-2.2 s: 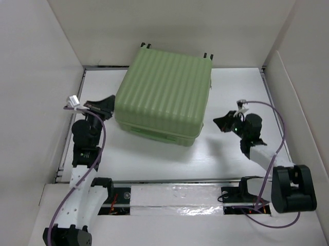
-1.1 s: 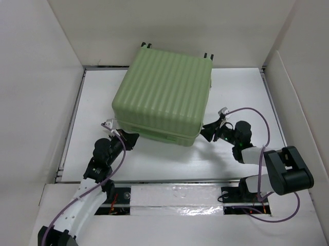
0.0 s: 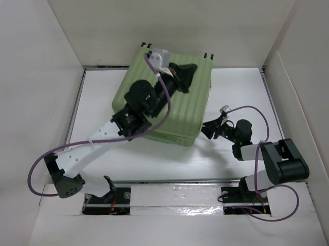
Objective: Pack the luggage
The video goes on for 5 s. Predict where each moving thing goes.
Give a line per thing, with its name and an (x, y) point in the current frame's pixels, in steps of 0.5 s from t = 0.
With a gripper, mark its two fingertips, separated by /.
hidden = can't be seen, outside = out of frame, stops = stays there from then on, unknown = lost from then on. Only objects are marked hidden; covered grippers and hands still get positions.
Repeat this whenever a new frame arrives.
green hard-shell suitcase: (163, 96) (163, 96) (163, 96) (163, 96) (163, 93) (163, 91) (164, 91) (171, 92) (184, 96) (195, 104) (202, 107)
robot's left gripper: (190, 62)/(193, 63) (175, 153)/(178, 154) (160, 146)/(166, 146) (170, 140)/(176, 141) (176, 138)/(181, 139) (154, 122)/(161, 121) (101, 95)/(104, 90) (113, 107)/(116, 102) (131, 117)/(134, 114) (125, 130)/(129, 126) (141, 140)/(143, 138)
robot's right gripper: (199, 127)/(202, 123) (200, 126)/(203, 122) (199, 125)/(199, 125) (197, 132)/(197, 132) (191, 143)/(191, 143) (177, 141)/(177, 141) (179, 141)/(179, 141) (179, 141)/(179, 141) (150, 137)/(150, 137) (161, 159)/(161, 159) (182, 149)/(182, 149)

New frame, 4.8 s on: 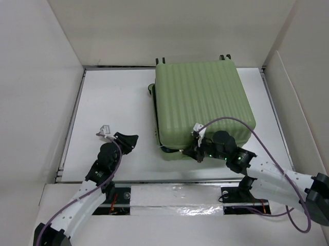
green hard-shell suitcase: (202, 108) (202, 106) (200, 109) (202, 110) (204, 111) (204, 111) (197, 110) (167, 100) (164, 97) stops
robot's left gripper: (134, 138)/(136, 136) (156, 146)/(160, 145) (152, 145)/(156, 144) (133, 103)/(144, 94) (149, 74)/(159, 64) (156, 70)/(162, 62) (144, 72)/(146, 66) (100, 94)/(102, 87) (106, 102)/(107, 101) (173, 153)/(174, 153) (178, 140)/(179, 140)
robot's right gripper: (183, 151)/(183, 151) (178, 150)/(178, 150) (159, 158)/(159, 158) (186, 158)/(186, 158) (182, 162)/(182, 162) (172, 162)/(172, 162) (180, 161)/(180, 161) (193, 145)/(193, 145) (199, 134)/(199, 134) (199, 135)/(199, 135) (194, 143)/(194, 143)

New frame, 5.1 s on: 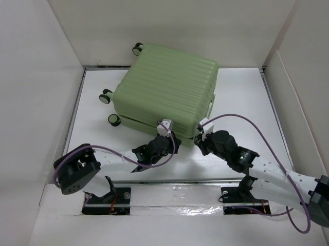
green hard-shell suitcase: (164, 95) (163, 88) (164, 86) stops
robot's left gripper: (179, 139)/(181, 139) (174, 132)/(176, 132) (178, 129)/(179, 129) (174, 123)/(177, 123) (171, 124)/(174, 124) (171, 126)/(174, 126) (176, 122)/(179, 122) (163, 122)/(175, 122) (108, 101)/(116, 90) (106, 88)/(111, 73) (109, 85)/(113, 72)
robot's right gripper: (192, 143)/(192, 143) (185, 137)/(185, 137) (171, 159)/(171, 159) (190, 139)/(197, 135) (188, 132)/(196, 128) (193, 129)/(193, 129) (186, 135)/(186, 134) (169, 139)/(169, 139) (177, 135)/(178, 135) (181, 141)/(186, 137) (182, 141)/(189, 136)

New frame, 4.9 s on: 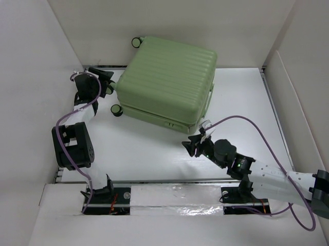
green hard-shell suitcase: (166, 85) (167, 85) (167, 85) (170, 91) (170, 94) (170, 96) (170, 96) (173, 97) (180, 101) (186, 101) (198, 97)
robot's left gripper: (108, 86)/(113, 73) (111, 83)/(112, 74) (120, 83)/(119, 75) (122, 96)/(123, 89) (120, 110)/(123, 104) (120, 111)/(123, 105) (121, 112)/(125, 106) (120, 113)/(125, 106) (131, 115)/(137, 110) (132, 121)/(138, 116) (164, 121)/(171, 118)
robot's right gripper: (182, 141)/(188, 136) (188, 137)/(199, 131) (193, 135)/(199, 132) (195, 137)/(204, 132) (207, 133)/(216, 131) (206, 134)/(212, 132) (199, 133)/(200, 133) (200, 133)/(200, 132) (183, 142)/(183, 141) (157, 147)/(157, 146) (177, 147)/(178, 147)

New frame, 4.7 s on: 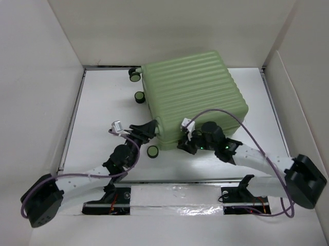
green hard-shell suitcase: (192, 100) (204, 95) (204, 98) (203, 100) (203, 102) (205, 102) (208, 100) (213, 97) (217, 95) stops
robot's left gripper: (149, 124)/(155, 121) (166, 119)/(173, 116) (135, 106)/(148, 98) (130, 95)/(144, 91) (136, 79)/(150, 80) (140, 75)/(151, 79) (137, 80)/(148, 81) (125, 107)/(127, 106) (139, 69)/(158, 67) (149, 73)/(164, 81) (150, 83)/(164, 93)
robot's right gripper: (176, 145)/(177, 145) (171, 144)/(172, 144) (173, 150)/(173, 150) (171, 153)/(171, 153) (173, 154)/(173, 153) (174, 152)/(174, 152) (182, 151)/(183, 150) (199, 144)/(199, 143) (211, 148)/(212, 148) stops

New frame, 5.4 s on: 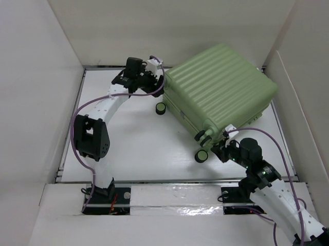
green hard-shell suitcase: (218, 96) (213, 96) (196, 95) (182, 94) (172, 92) (158, 91) (163, 92) (169, 91) stops
robot's left gripper: (153, 85)/(164, 92) (154, 86)/(161, 90) (138, 103)/(147, 104) (138, 118)/(147, 117) (146, 121)/(154, 120) (161, 126)/(163, 127) (173, 125)/(182, 129) (197, 117)/(205, 121) (195, 118)/(202, 122) (188, 131)/(195, 135) (201, 127)/(207, 131)
robot's right gripper: (210, 148)/(211, 148) (210, 148)/(210, 147) (212, 143)/(212, 142) (211, 138)/(211, 138) (191, 135)/(192, 134) (200, 110)/(200, 110) (188, 141)/(190, 138) (203, 133)/(208, 131) (202, 134)/(207, 131) (201, 130)/(203, 129) (204, 133)/(204, 133)

